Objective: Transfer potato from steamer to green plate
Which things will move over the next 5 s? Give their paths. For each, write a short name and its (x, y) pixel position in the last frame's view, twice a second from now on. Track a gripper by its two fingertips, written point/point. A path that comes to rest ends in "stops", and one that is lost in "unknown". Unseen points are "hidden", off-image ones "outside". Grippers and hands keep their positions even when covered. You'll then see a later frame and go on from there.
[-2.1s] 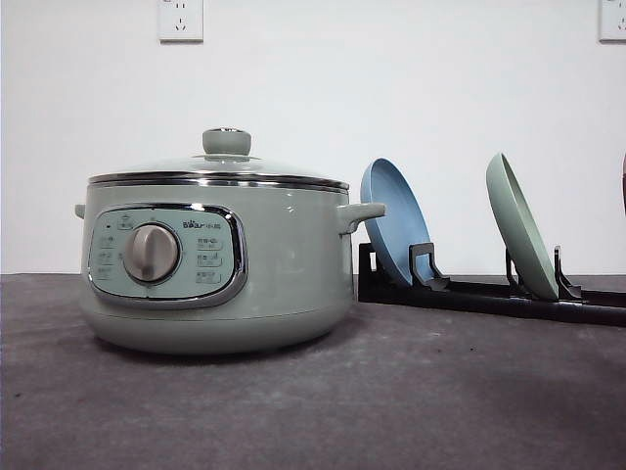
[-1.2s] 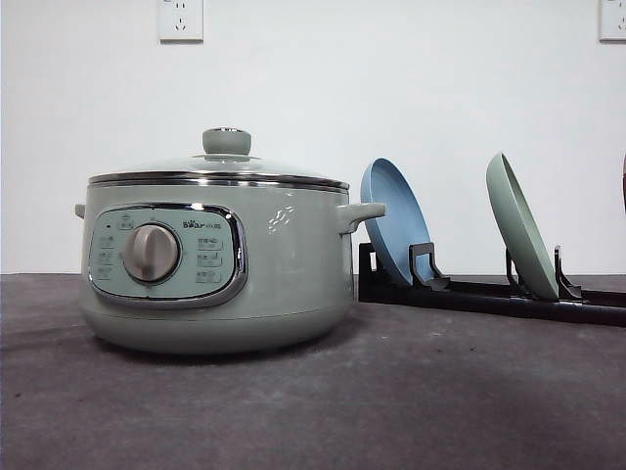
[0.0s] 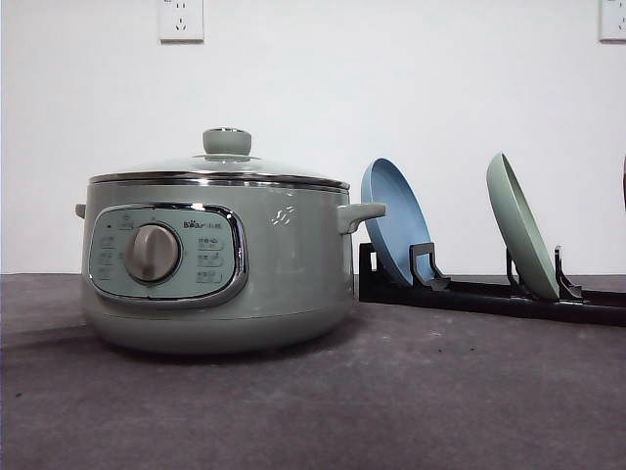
green plate: (522, 226) (522, 226) (522, 226) (522, 226) (522, 226) (522, 226) (523, 226) (528, 198) (543, 112) (582, 44) (591, 119)
robot's right gripper: outside outside outside outside (458, 69)/(511, 101) (460, 150)/(499, 166) (487, 167)/(502, 173) (481, 165)/(481, 165) (487, 52)/(488, 53) outside outside

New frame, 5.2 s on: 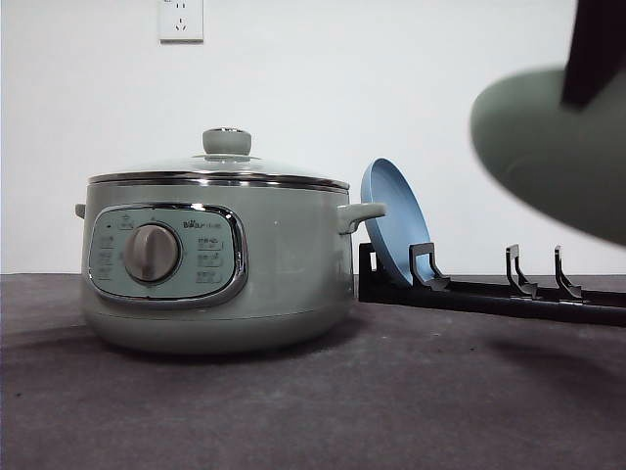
green plate: (595, 159) (570, 296) (554, 381) (551, 387) stops
robot's left gripper: outside outside outside outside outside outside (136, 16)/outside (190, 77)/(246, 47) (235, 127)/(287, 110) (244, 163)/(285, 154) (251, 173)/(281, 167)
robot's right gripper: (560, 97)/(560, 97) (509, 300)/(510, 300) (466, 434)/(490, 407) (357, 278)/(446, 286) (450, 23)/(524, 88) outside outside stops

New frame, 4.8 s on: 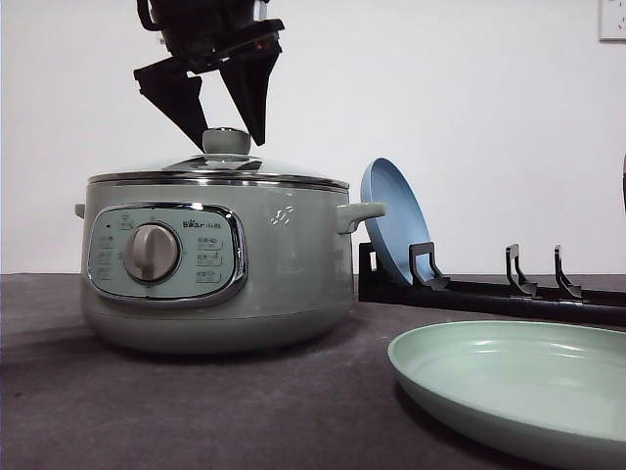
glass steamer lid: (219, 167) (219, 167) (216, 152) (212, 97) (160, 72) (57, 80) (30, 81) (12, 82) stops
robot's left gripper: (249, 167)/(284, 160) (265, 171)/(265, 171) (262, 152)/(262, 152) (257, 84)/(257, 84) (201, 64)/(201, 64) (88, 73)/(88, 73) (50, 74)/(50, 74) stops
robot's right gripper: outside outside outside outside outside outside outside/(513, 2) (264, 31)/(316, 89) (161, 157)/(215, 182) (172, 232)/(222, 239) (175, 257)/(219, 260)

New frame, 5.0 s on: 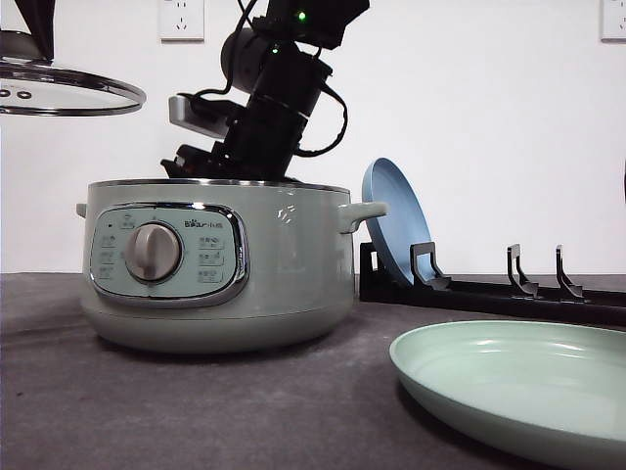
glass steamer lid: (12, 82) (12, 82) (8, 83) (5, 84) (4, 84) (4, 84) (4, 84) (4, 84) (4, 84) (4, 84) (40, 80)
brown potato: hidden hidden (321, 13) hidden hidden (598, 199) (566, 322) (568, 356) stops
robot's right gripper: (175, 257)/(219, 260) (192, 270)/(210, 271) (265, 73)/(282, 83) outside outside (549, 222)/(578, 233) (505, 330)/(535, 335) (519, 379)/(549, 380) (485, 289)/(563, 300) outside outside

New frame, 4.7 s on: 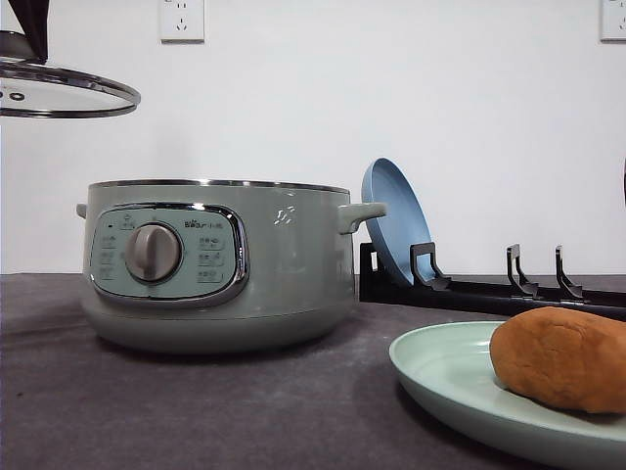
glass steamer lid: (4, 84) (71, 76) (138, 67) (191, 67) (204, 101) (217, 134) (217, 152) (218, 159) (218, 163) stops
robot's left gripper: (42, 75)/(42, 75) (48, 75)/(48, 75) (139, 69)/(139, 69) (232, 51)/(232, 51) (251, 86)/(251, 86) (261, 121)/(261, 121) (261, 157)/(261, 157) (262, 159)/(262, 159) (263, 166)/(263, 166) stops

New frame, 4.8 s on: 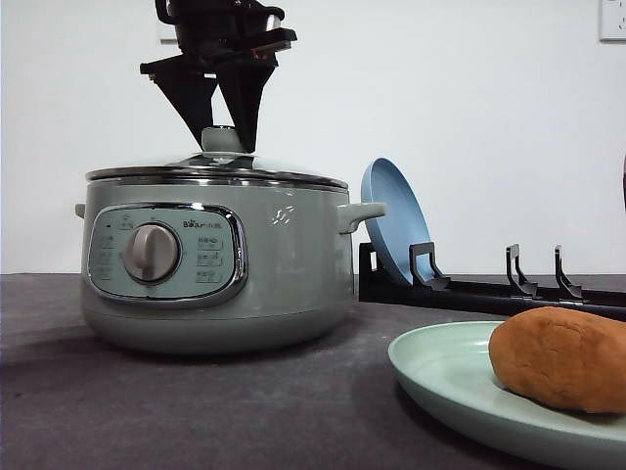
robot's left gripper: (262, 170)/(262, 170) (261, 173)/(262, 172) (234, 179)/(291, 171) (202, 62)/(261, 43) outside outside outside outside outside outside outside

